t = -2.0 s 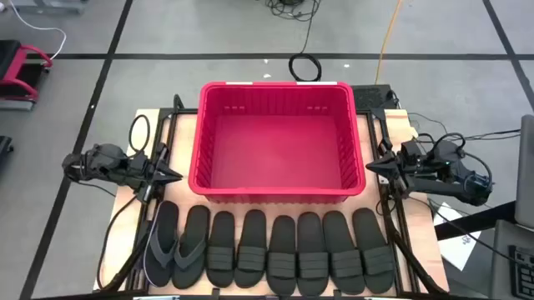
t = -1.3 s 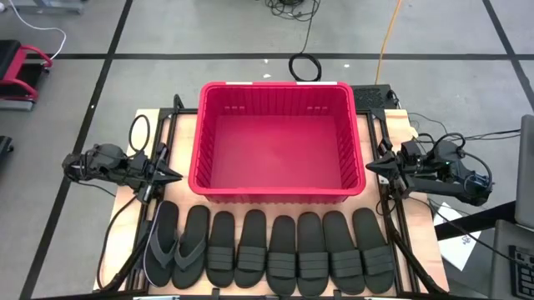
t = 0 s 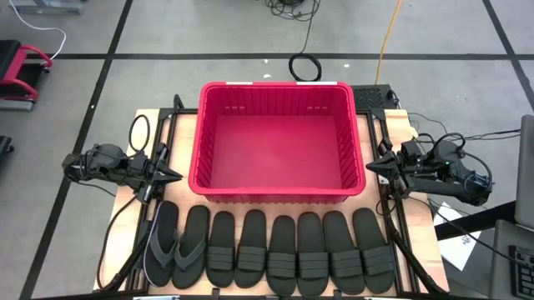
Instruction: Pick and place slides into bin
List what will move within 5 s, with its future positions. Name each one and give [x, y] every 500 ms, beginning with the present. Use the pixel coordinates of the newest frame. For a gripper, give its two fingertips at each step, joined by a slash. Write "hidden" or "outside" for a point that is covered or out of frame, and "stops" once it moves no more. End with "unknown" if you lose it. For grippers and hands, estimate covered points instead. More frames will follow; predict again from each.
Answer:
robot's right gripper: [367, 166]/[367, 166] [367, 165]/[367, 165] [366, 150]/[365, 150] [388, 178]/[385, 173] [395, 209]/[391, 205] [389, 235]/[385, 232] [382, 249]/[380, 247] [381, 256]/[376, 250] [384, 260]/[378, 253] [382, 260]/[377, 255] [385, 263]/[385, 263]

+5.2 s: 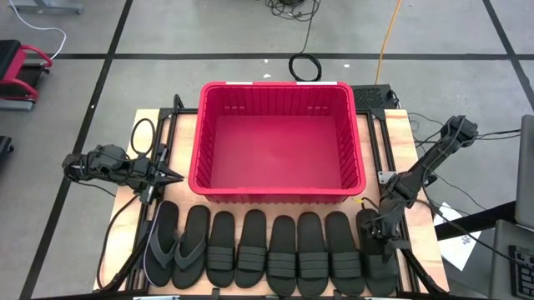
black slide sandal: [376, 253] [380, 253] [379, 256] [369, 259] [357, 208] [344, 144] [334, 136] [322, 137] [322, 142] [322, 147] [324, 150]
robot's right gripper: [388, 266]/[387, 266] [392, 268]/[392, 268] [388, 264]/[388, 264] [376, 265]/[376, 265] [365, 237]/[365, 237] [348, 153]/[348, 153] [327, 139]/[327, 138] [325, 148]/[324, 148] [326, 152]/[326, 151] [324, 156]/[324, 156] [327, 157]/[327, 157]

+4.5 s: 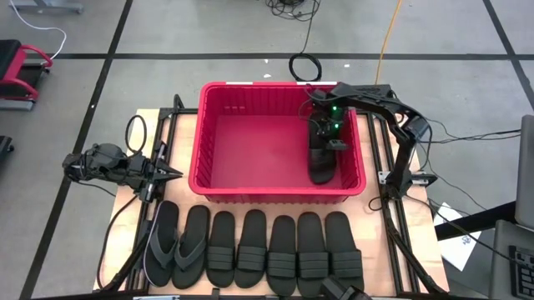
robot's left gripper: [182, 174]/[182, 176] [182, 175]/[182, 177] [183, 175]/[182, 177] [184, 175]/[183, 177] [184, 175]/[183, 177] [183, 175]/[183, 177] [183, 175]/[183, 177] [183, 175]/[183, 177] [184, 175]/[183, 177] [183, 174]/[183, 176] [159, 153]/[158, 156]
robot's right gripper: [324, 156]/[324, 156] [327, 157]/[327, 157] [330, 157]/[330, 157] [330, 157]/[330, 156] [328, 155]/[329, 151] [324, 127]/[325, 123] [342, 113]/[342, 113] [346, 101]/[346, 101] [346, 96]/[346, 96] [341, 91]/[341, 91] [339, 96]/[339, 96]

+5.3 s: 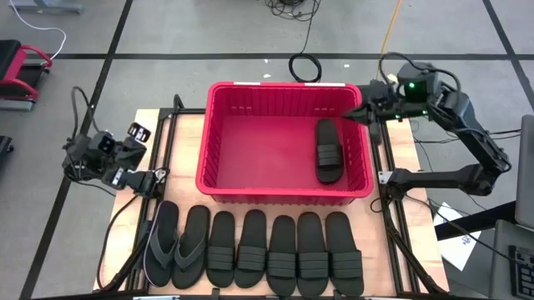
robot's left gripper: [146, 149]/[145, 151] [187, 150]/[187, 152] [195, 136]/[194, 137] [224, 152]/[224, 153] [235, 188]/[236, 190] [231, 200]/[231, 202] [223, 186]/[223, 187] [217, 188]/[218, 189] [234, 175]/[235, 177] [219, 141]/[219, 141] [215, 132]/[215, 132]
robot's right gripper: [344, 116]/[344, 116] [354, 117]/[354, 117] [358, 124]/[358, 124] [363, 127]/[363, 127] [364, 129]/[364, 129] [364, 131]/[364, 131] [364, 131]/[364, 131] [365, 132]/[365, 132] [365, 132]/[365, 132] [382, 148]/[382, 148] [391, 155]/[391, 155]

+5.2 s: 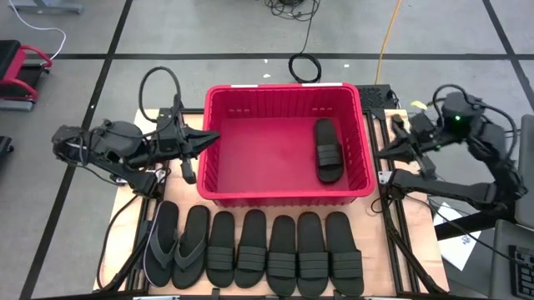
black slide sandal: [344, 254] [344, 254] [344, 254] [344, 254] [344, 254] [344, 254] [344, 254] [344, 251] [345, 243] [346, 235] [345, 199]
robot's left gripper: [221, 134]/[221, 134] [231, 140]/[231, 140] [215, 141]/[215, 141] stops
robot's right gripper: [375, 154]/[375, 154] [355, 170]/[355, 170] [353, 237]/[353, 237] [368, 261]/[368, 261] [369, 262]/[364, 251] [356, 264]/[351, 251] [351, 266]/[347, 254] [349, 264]/[349, 263] [358, 273]/[357, 273] [366, 272]/[366, 272] [355, 204]/[354, 203]

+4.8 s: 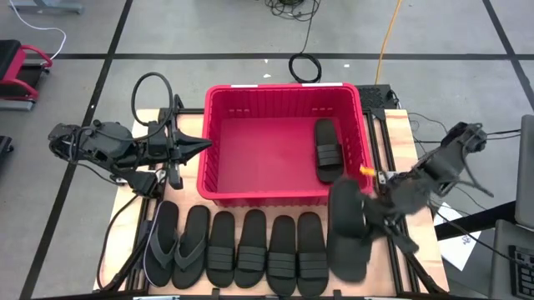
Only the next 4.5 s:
black slide sandal: [347, 230] [343, 151] [324, 122] [302, 129] [296, 137] [301, 146] [302, 148] stops
robot's left gripper: [211, 141]/[212, 143] [212, 143]/[212, 143] [213, 134]/[213, 135] [214, 130]/[214, 130] [213, 122]/[213, 124] stops
robot's right gripper: [361, 239]/[361, 239] [347, 159]/[347, 159] [327, 131]/[327, 131] [307, 140]/[307, 140] [301, 147]/[301, 147] [305, 153]/[305, 153] [306, 155]/[306, 155] [305, 151]/[305, 149] [307, 146]/[307, 142] [302, 127]/[302, 126]

